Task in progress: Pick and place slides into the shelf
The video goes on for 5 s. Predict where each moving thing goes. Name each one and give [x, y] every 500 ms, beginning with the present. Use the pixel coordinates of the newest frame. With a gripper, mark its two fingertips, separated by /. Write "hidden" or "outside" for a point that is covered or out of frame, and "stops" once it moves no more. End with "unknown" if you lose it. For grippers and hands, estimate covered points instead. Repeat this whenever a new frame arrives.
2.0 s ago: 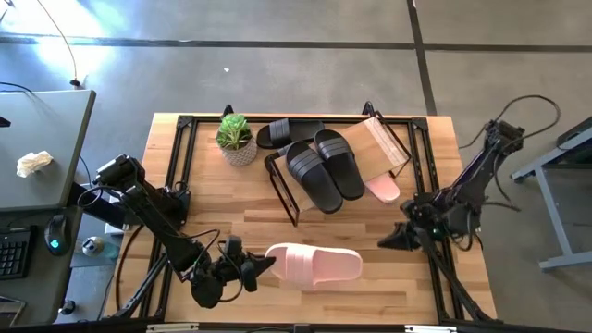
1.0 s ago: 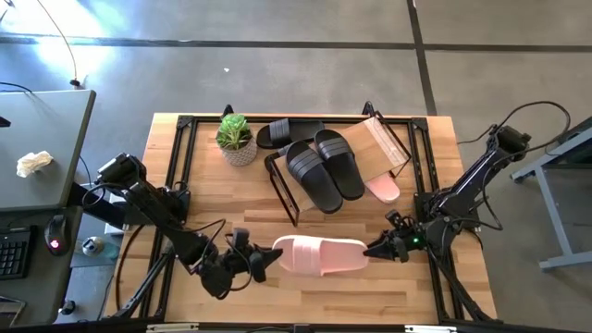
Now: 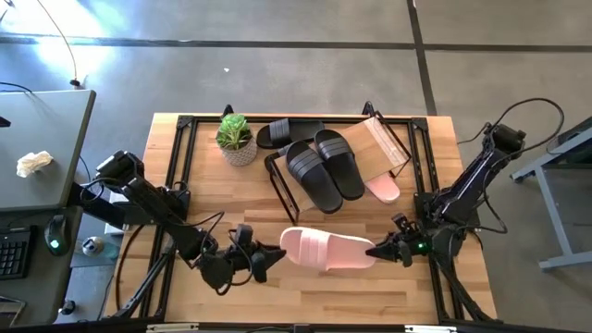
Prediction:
pink slide sandal: [327, 249] [329, 216] [315, 204] [291, 204] [268, 205] [258, 206] [260, 217] [263, 249] [295, 260] [308, 250] [315, 243]
robot's left gripper: [285, 249]/[288, 253] [269, 251]/[272, 257] [285, 242]/[286, 247] [284, 231]/[286, 237] [281, 225]/[285, 231] [283, 226]/[284, 227] [279, 236]/[280, 238] [278, 277]/[278, 279] [298, 289]/[299, 291] [311, 278]/[312, 280] [316, 276]/[317, 277]
robot's right gripper: [367, 253]/[367, 253] [373, 228]/[373, 227] [339, 229]/[339, 228] [304, 225]/[304, 224] [300, 226]/[300, 225] [299, 229]/[299, 228] [300, 257]/[299, 249] [342, 251]/[340, 242] [335, 228]/[333, 221] [348, 253]/[348, 246] [363, 267]/[361, 264]

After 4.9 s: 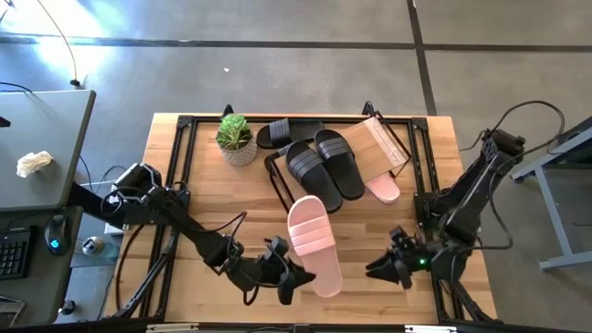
pink slide sandal: [314, 245] [316, 237] [318, 235] [318, 236] [338, 242] [356, 253] [355, 238] [352, 214] [350, 202] stops
robot's left gripper: [316, 275]/[317, 277] [320, 266]/[321, 268] [321, 263]/[322, 265] [321, 264]/[323, 267] [313, 286]/[314, 299] [295, 298]/[295, 314] stops
robot's right gripper: [366, 273]/[365, 268] [347, 269]/[345, 265] [342, 270]/[341, 266] [340, 266]/[339, 264] [365, 264]/[364, 264] [394, 293]/[394, 293] [374, 256]/[374, 256] [367, 233]/[368, 234] [363, 225]/[367, 227] [377, 219]/[383, 219] [377, 237]/[378, 235]

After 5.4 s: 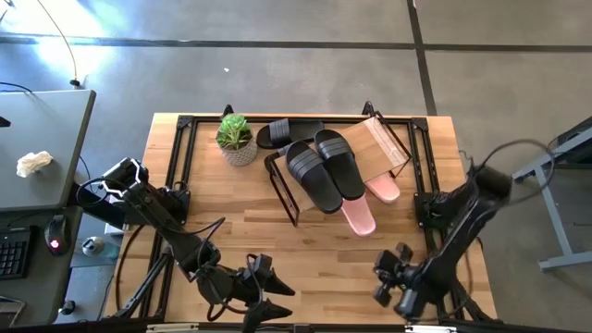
pink slide sandal: [351, 200] [350, 197] [348, 190] [348, 183] stops
robot's right gripper: [373, 269]/[373, 269] [360, 241]/[360, 241] [356, 228]/[356, 228] [360, 218]/[360, 218] [364, 216]/[364, 216] [394, 217]/[394, 217] [393, 215]/[393, 215] [384, 203]/[384, 203] [384, 204]/[384, 204] [387, 198]/[387, 198] [386, 205]/[386, 205]

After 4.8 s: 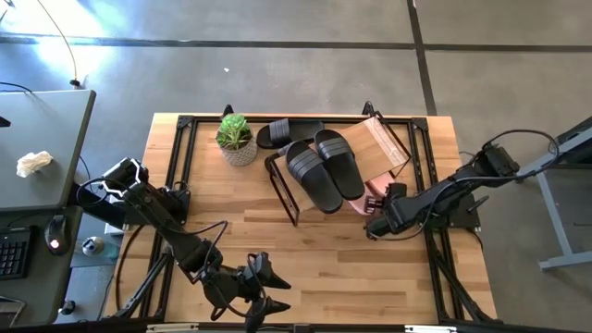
robot's left gripper: [292, 289]/[292, 308] [290, 289]/[291, 308] [290, 288]/[290, 308] [291, 283]/[292, 301] [280, 249]/[280, 268] [270, 141]/[278, 150] [269, 97]/[278, 96] [266, 105]/[276, 103] [267, 123]/[277, 121] [271, 131]/[281, 130] [275, 135]/[285, 133]
robot's right gripper: [387, 201]/[387, 201] [361, 220]/[361, 220] [357, 211]/[357, 211] [352, 212]/[352, 212] [347, 234]/[347, 234] [342, 247]/[342, 247] [327, 239]/[327, 239] [343, 178]/[343, 178] [349, 158]/[349, 158] stops

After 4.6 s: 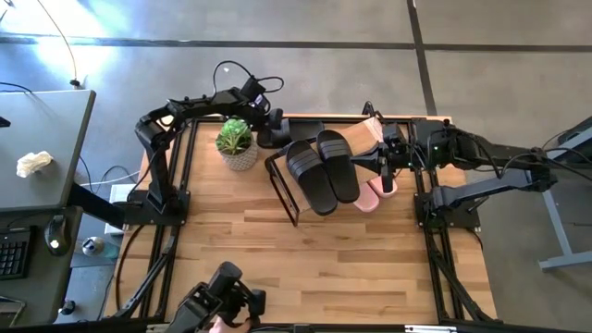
black slide sandal: [290, 133] [292, 132] [295, 130] [294, 119] [291, 103] [290, 89] [284, 106] [280, 117] stops
robot's left gripper: [272, 132]/[282, 130] [277, 133]/[286, 132] [285, 129]/[285, 129] [286, 119]/[286, 119] [280, 97]/[280, 97] [272, 89]/[272, 89] [257, 107]/[257, 107] stops
robot's right gripper: [350, 160]/[350, 160] [350, 160]/[350, 160] [351, 160]/[351, 160] [351, 160]/[351, 160] [351, 153]/[351, 153] [353, 138]/[353, 138] [361, 115]/[361, 115] [339, 135]/[339, 128] [332, 137]/[331, 132] [328, 134]/[327, 128] [330, 131]/[329, 125]

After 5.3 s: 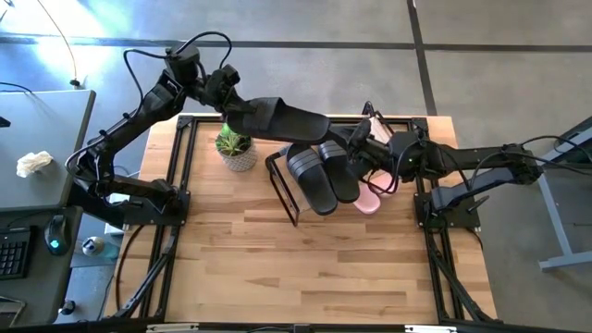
black slide sandal: [278, 122] [280, 126] [282, 130] [282, 131] [282, 132] [282, 133] [284, 130] [286, 127] [287, 122] [290, 117] [301, 106]
robot's left gripper: [256, 111]/[255, 111] [256, 111]/[255, 111] [258, 119]/[258, 119] [259, 119]/[258, 119] [260, 118]/[260, 117] [261, 117]/[261, 117] [261, 117]/[261, 117] [263, 114]/[263, 114] [263, 114]/[263, 114] [265, 112]/[263, 112] [268, 86]/[262, 90]
robot's right gripper: [330, 135]/[329, 129] [327, 136]/[327, 130] [322, 136]/[320, 130] [323, 133]/[323, 128] [323, 134]/[323, 130] [322, 137]/[322, 133] [321, 140]/[322, 132] [323, 140]/[323, 133] [330, 131]/[330, 128] [335, 125]/[335, 124] [342, 128]/[342, 127]

